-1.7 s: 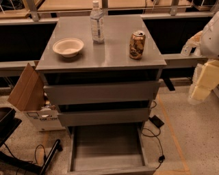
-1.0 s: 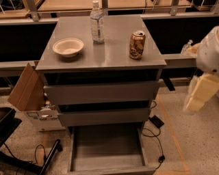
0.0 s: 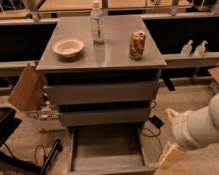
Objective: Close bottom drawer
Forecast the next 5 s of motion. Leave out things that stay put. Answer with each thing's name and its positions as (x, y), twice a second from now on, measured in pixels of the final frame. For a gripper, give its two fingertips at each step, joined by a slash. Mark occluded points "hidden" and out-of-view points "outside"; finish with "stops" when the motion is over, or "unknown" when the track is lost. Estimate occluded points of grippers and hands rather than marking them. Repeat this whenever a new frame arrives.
robot gripper: (167, 110)/(160, 166) (157, 130)/(149, 173) (154, 137)/(144, 174) (153, 138)/(142, 174) (150, 142)/(140, 174) (146, 149)/(138, 174) (141, 157)/(136, 174) (139, 165)/(134, 174) (137, 167)/(133, 174) (136, 166)/(132, 174) (134, 165)/(130, 174)

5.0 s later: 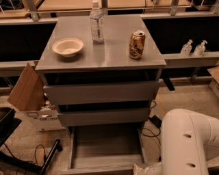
robot gripper: (134, 165)/(130, 174) (134, 167)/(130, 174) (133, 169)/(131, 174) (133, 169)/(131, 174) (133, 169)/(131, 174) (133, 169)/(131, 174) (133, 169)/(131, 174) (133, 169)/(131, 174) (135, 166)/(132, 174) (138, 161)/(133, 174) (138, 163)/(133, 174)

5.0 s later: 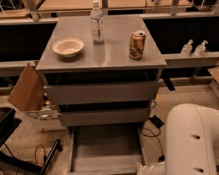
grey drawer: (107, 151) (107, 151) (107, 151) (107, 151) (107, 149) (107, 146) (107, 141) (106, 136) (106, 133) (106, 132) (105, 131)
robot gripper: (138, 163)/(133, 174) (133, 171)/(132, 174) outside outside outside (125, 174)/(125, 174) (125, 169)/(125, 171) (124, 159)/(124, 162) (123, 151)/(124, 154) (123, 146)/(124, 149) (123, 143)/(123, 146)

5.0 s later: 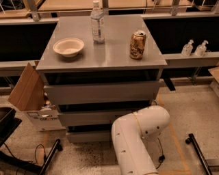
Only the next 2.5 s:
robot gripper: (123, 143)/(123, 146) (122, 142)/(122, 145) (122, 142)/(122, 144) (122, 143)/(122, 146) (128, 149)/(128, 151) (143, 155)/(142, 159)

